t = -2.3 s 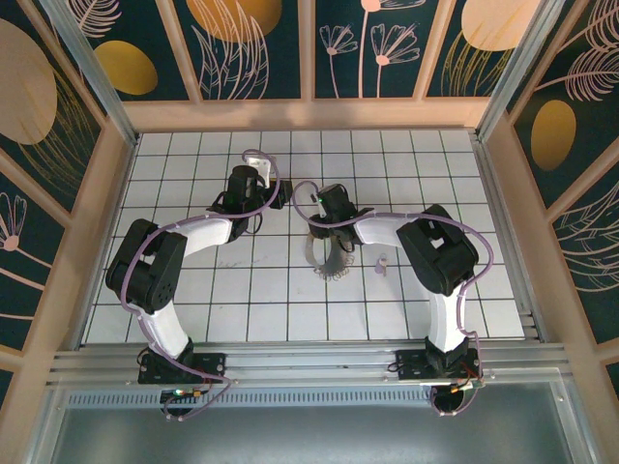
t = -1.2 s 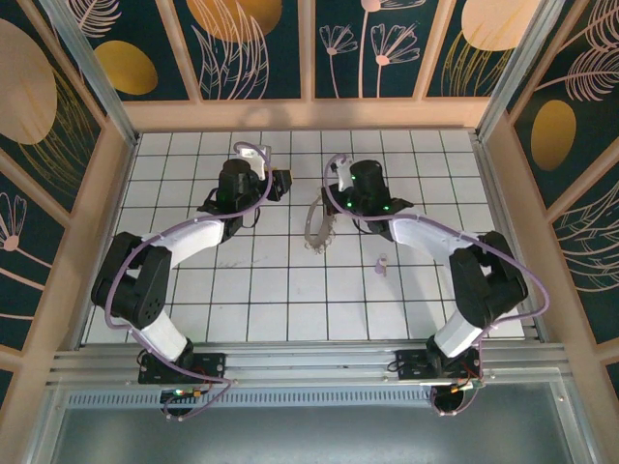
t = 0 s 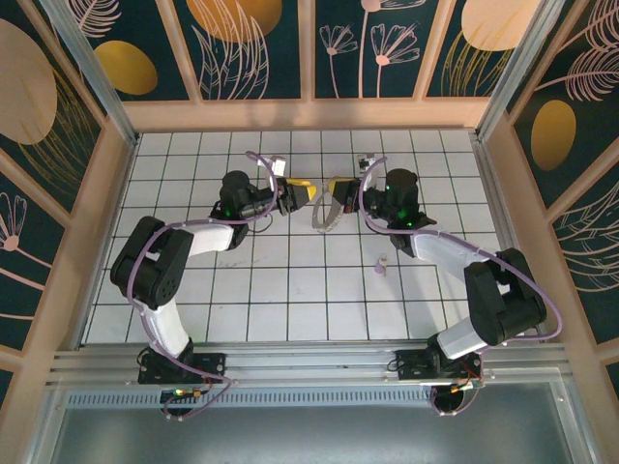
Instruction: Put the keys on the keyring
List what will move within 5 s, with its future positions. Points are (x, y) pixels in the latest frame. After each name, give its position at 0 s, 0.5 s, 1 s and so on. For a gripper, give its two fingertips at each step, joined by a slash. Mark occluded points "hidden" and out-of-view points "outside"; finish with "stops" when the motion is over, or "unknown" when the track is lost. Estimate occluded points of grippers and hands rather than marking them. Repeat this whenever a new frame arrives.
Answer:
robot's left gripper: (310, 185)/(315, 189) (316, 183)/(319, 186) (319, 179)/(321, 183) (324, 179)/(325, 182) (324, 180)/(324, 182) (325, 183)/(326, 183) (328, 186)/(328, 186) (326, 177)/(326, 177) (329, 174)/(329, 174) (334, 180)/(334, 181) (337, 183)/(337, 183)
robot's right gripper: (331, 183)/(331, 183) (331, 182)/(331, 182) (331, 181)/(331, 181) (331, 181)/(331, 181) (332, 180)/(332, 180) (332, 180)/(332, 180) (351, 177)/(358, 176) (359, 183)/(367, 182) (354, 191)/(359, 185) (350, 192)/(354, 185) (342, 191)/(345, 184)

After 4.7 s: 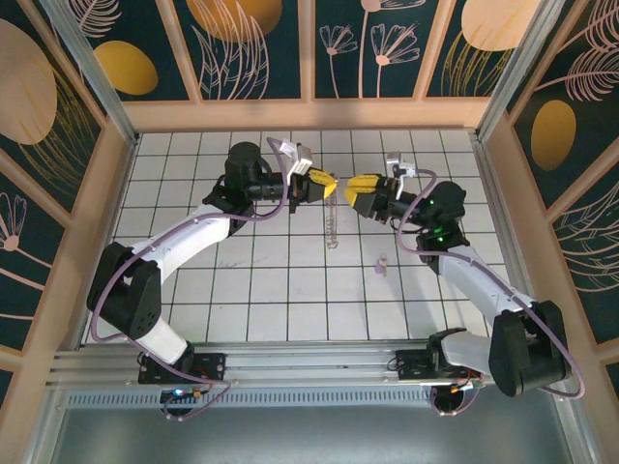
large metal keyring with small rings: (332, 211) (335, 212) (338, 210) (336, 212) (335, 215) (335, 215) (338, 209) (341, 204) (337, 185) (330, 192) (332, 202)
robot's left gripper: (335, 183)/(335, 184) (337, 184)/(337, 185) (340, 184)/(340, 184) (340, 187)/(340, 187) (340, 190)/(340, 190) (338, 190)/(338, 190) (327, 174)/(332, 185) (319, 164)/(325, 174) (321, 161)/(325, 170) (325, 163)/(328, 172) (328, 159)/(331, 166)
robot's right gripper: (346, 190)/(349, 183) (341, 191)/(344, 185) (341, 188)/(342, 184) (341, 191)/(343, 185) (342, 191)/(343, 187) (340, 190)/(340, 190) (345, 182)/(345, 182) (348, 171)/(348, 171) (346, 160)/(346, 160) (338, 163)/(338, 163) (337, 164)/(337, 164)

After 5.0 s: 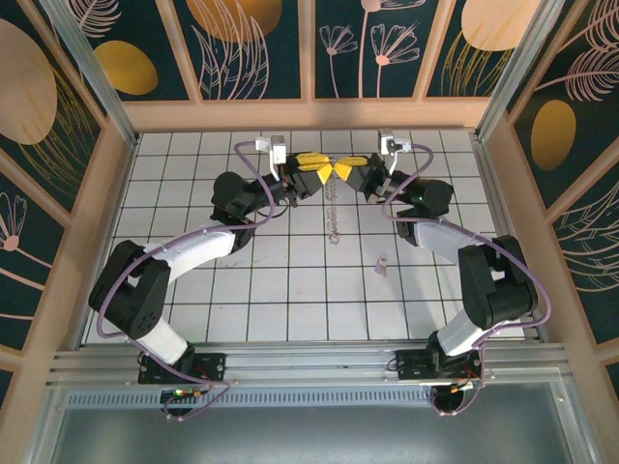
large metal keyring with small rings: (332, 202) (332, 192) (332, 195) (339, 202) (343, 214) (342, 216) (334, 214) (327, 207) (325, 206) (326, 209) (320, 214)
robot's left gripper: (328, 159)/(331, 166) (331, 162)/(332, 166) (332, 165)/(332, 166) (340, 170)/(340, 170) (342, 186)/(342, 186) (342, 188)/(342, 189) (337, 189)/(337, 189) (329, 180)/(329, 180) (325, 179)/(325, 179) (323, 181)/(323, 181) (319, 190)/(319, 190)
robot's right gripper: (337, 164)/(337, 164) (337, 164)/(337, 164) (340, 167)/(339, 160) (363, 172)/(366, 163) (352, 190)/(354, 182) (344, 192)/(345, 188) (366, 192)/(370, 185) (384, 195)/(392, 193) (390, 201)/(398, 202) (395, 208)/(404, 212) (394, 234)/(402, 239)

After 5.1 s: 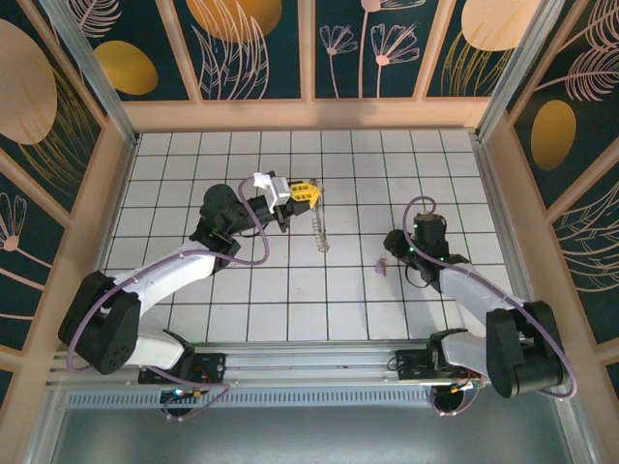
key with pink tag: (381, 265) (381, 265) (381, 265) (381, 265) (381, 265) (379, 239) (370, 211) (364, 215) (360, 239) (347, 260) (348, 255)
robot's right gripper: (390, 239)/(399, 245) (381, 244)/(388, 249) (381, 247)/(388, 251) (382, 249)/(388, 253) (385, 251)/(385, 251) (380, 225)/(380, 225) (371, 197)/(371, 197) (369, 191)/(369, 191) (363, 224)/(363, 224) (352, 247)/(352, 247) (346, 237)/(355, 238)

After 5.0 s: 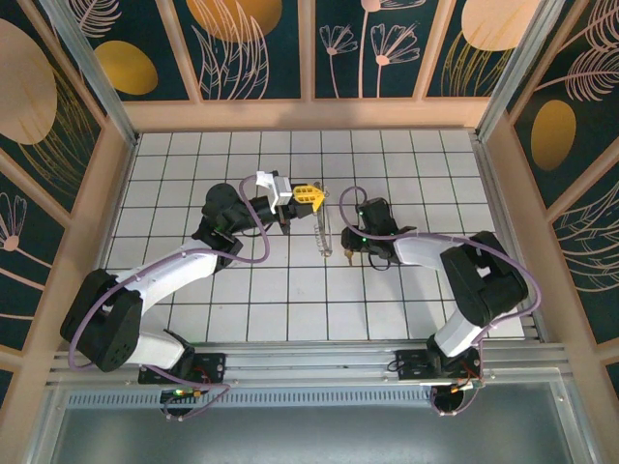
robot's right gripper: (346, 238)/(355, 238) (351, 237)/(360, 239) (351, 245)/(359, 246) (347, 246)/(354, 248) (344, 247)/(352, 249) (343, 248)/(351, 250) (343, 248)/(351, 249) (341, 250)/(349, 251) (342, 249)/(345, 250) (343, 248)/(343, 248) (352, 246)/(352, 246)

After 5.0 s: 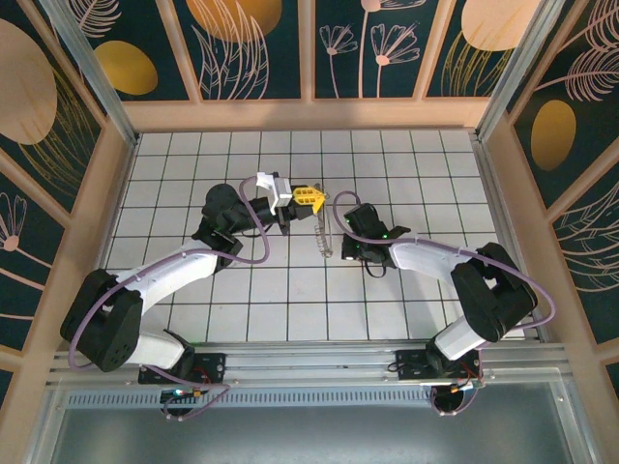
key with pink tag: (350, 257) (349, 258) (349, 257) (349, 259) (348, 260) (348, 260) (347, 260) (345, 259) (340, 255) (369, 200) (368, 203)
robot's right gripper: (352, 246)/(352, 246) (349, 250)/(351, 250) (346, 244)/(355, 246) (346, 254)/(355, 255) (342, 253)/(351, 254) (344, 252)/(348, 253) (343, 251)/(348, 252) (342, 250)/(347, 250) (344, 246)/(345, 246) (371, 195)/(371, 195) (373, 192)/(373, 192)

